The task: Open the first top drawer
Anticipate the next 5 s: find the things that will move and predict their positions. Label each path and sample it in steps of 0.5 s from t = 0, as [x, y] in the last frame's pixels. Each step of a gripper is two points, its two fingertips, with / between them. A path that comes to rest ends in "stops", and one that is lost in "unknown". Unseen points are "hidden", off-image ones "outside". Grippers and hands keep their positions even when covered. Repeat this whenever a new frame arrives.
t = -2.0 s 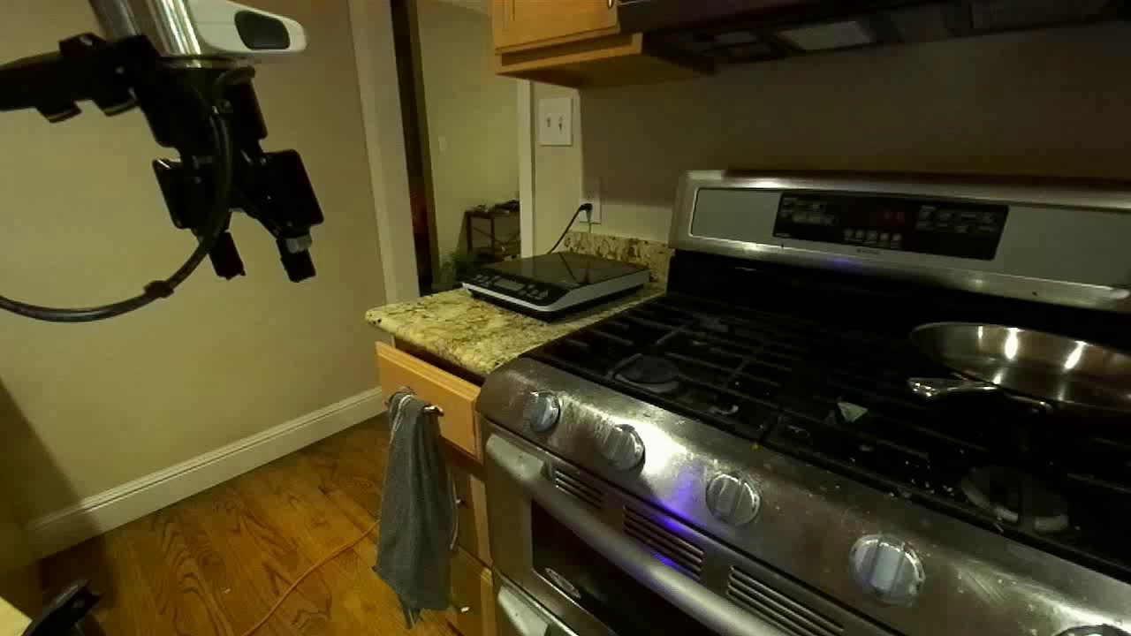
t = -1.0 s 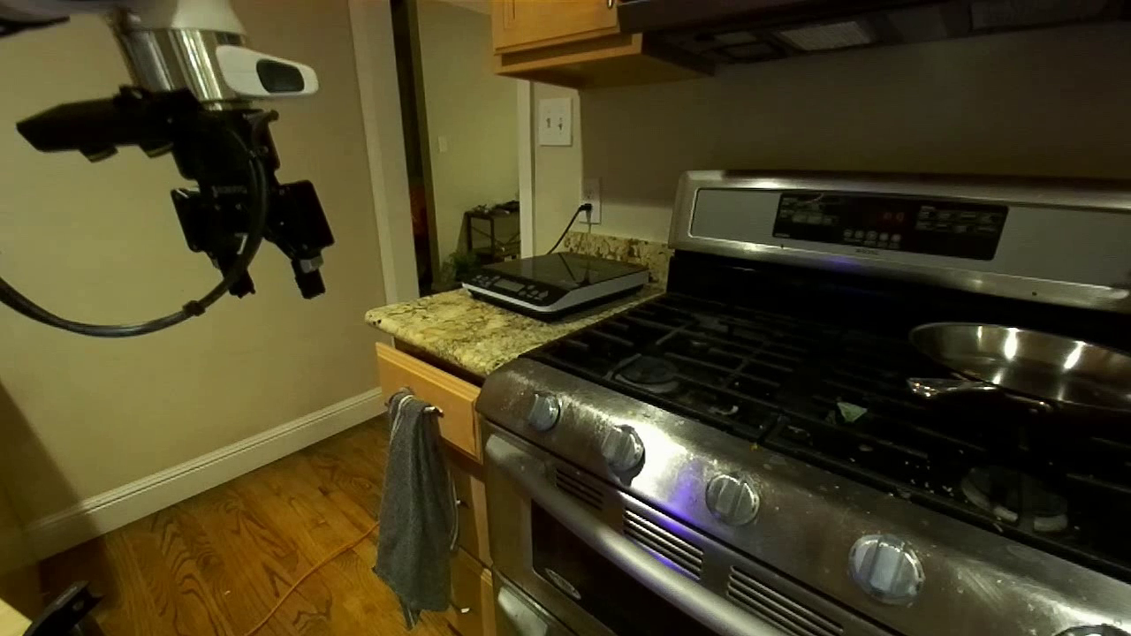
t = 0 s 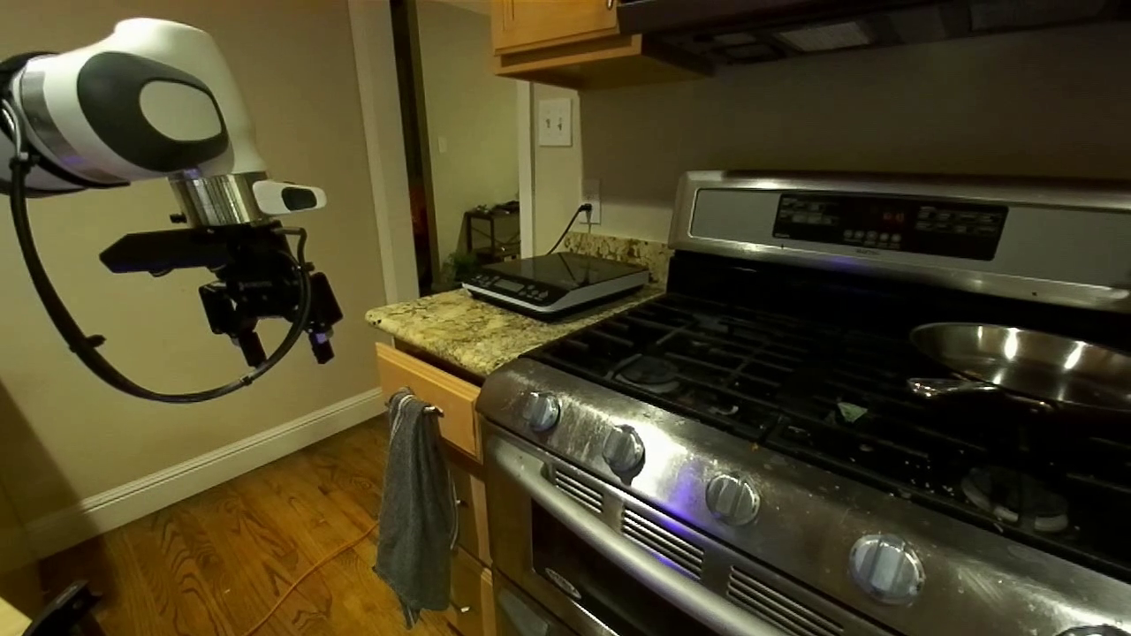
gripper: [325, 357]/[263, 361] [336, 361]/[273, 369] [336, 394]/[273, 409] [338, 398]/[275, 415] [355, 392]/[296, 413] [374, 392]/[321, 416] [376, 393]/[324, 418] [388, 378]/[341, 406] [396, 385]/[352, 415] [406, 375]/[367, 408] [409, 386]/[370, 420]

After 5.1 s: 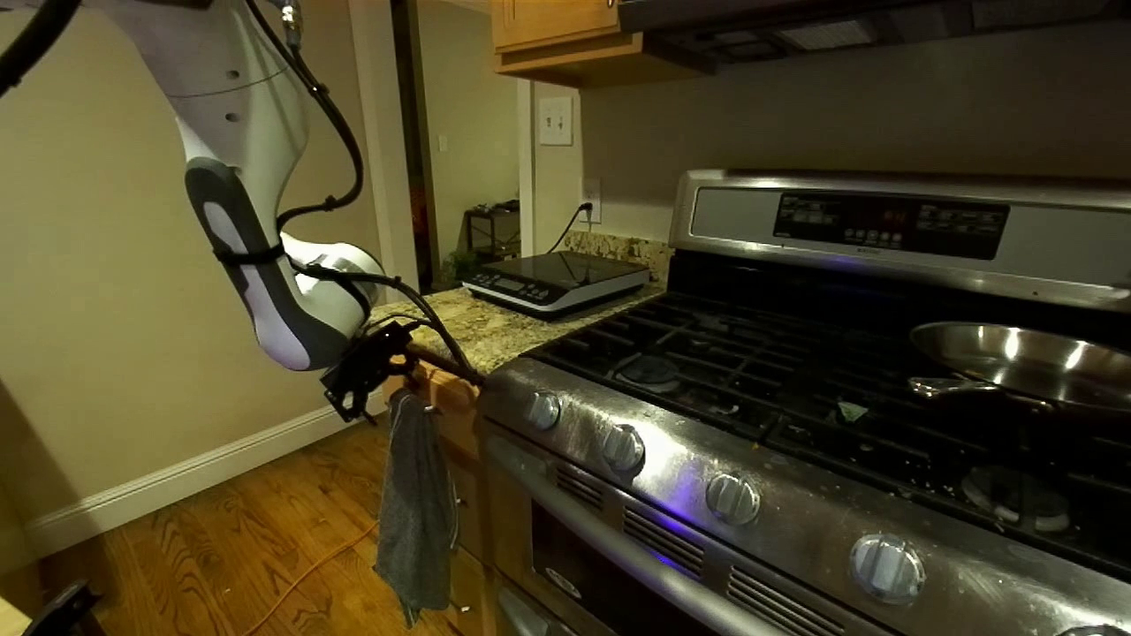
wooden drawer with knives: [433, 397] [433, 397] [433, 397] [429, 403] [419, 410] [408, 417] [405, 418] [403, 419] [386, 428] [369, 436] [368, 436]
gray towel: [415, 511] [415, 511] [412, 514] [402, 517] [375, 532] [348, 543] [345, 545] [343, 548] [317, 558] [300, 563] [295, 564]
gripper: [413, 389]/[375, 423] [416, 400]/[380, 433] [416, 401]/[398, 418] [409, 405]/[400, 414] [371, 420]/[363, 430] [347, 430]/[338, 440] [346, 430]/[338, 440] [342, 432]/[333, 441] [311, 444]/[300, 454] [276, 442]/[248, 471] [234, 385]/[186, 435]

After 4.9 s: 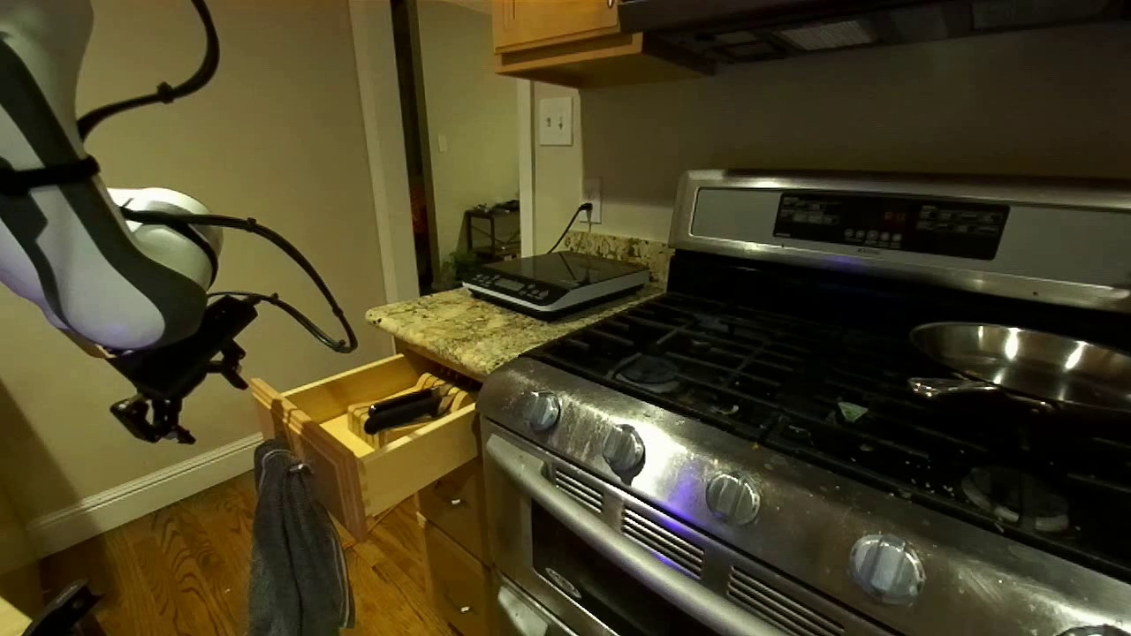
wooden drawer with knives: [368, 436] [368, 436] [368, 436] [367, 436] [366, 436] [341, 448] [316, 460] [298, 470] [302, 468] [311, 464] [315, 462]
gray towel: [295, 564] [295, 564] [295, 564] [294, 564] [293, 564] [252, 579] [208, 594] [174, 605] [178, 603] [194, 598] [203, 594]
gripper: [236, 390]/[189, 439] [256, 374]/[212, 422] [285, 371]/[244, 418] [297, 408]/[251, 453] [295, 421]/[248, 464] [225, 454]/[169, 502] [182, 465]/[123, 518] [180, 445]/[128, 497] [200, 419]/[152, 470] [232, 417]/[180, 465] [237, 418]/[185, 465]

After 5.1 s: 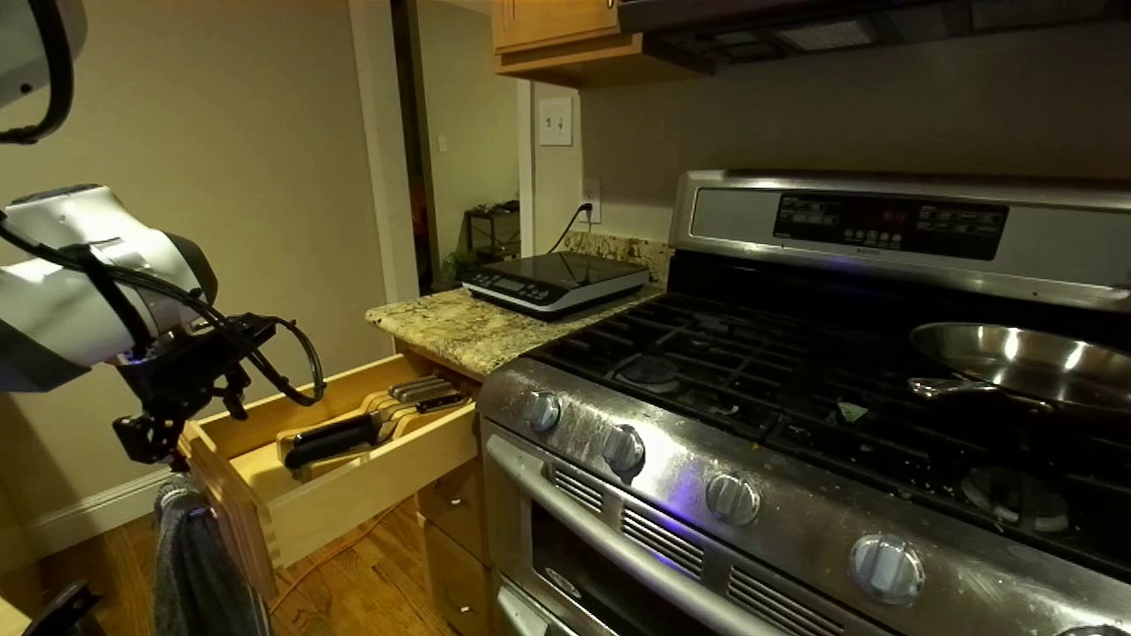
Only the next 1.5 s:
gripper: [237, 418]/[185, 465] [219, 422]/[162, 468] [191, 424]/[132, 471] [190, 416]/[135, 464]

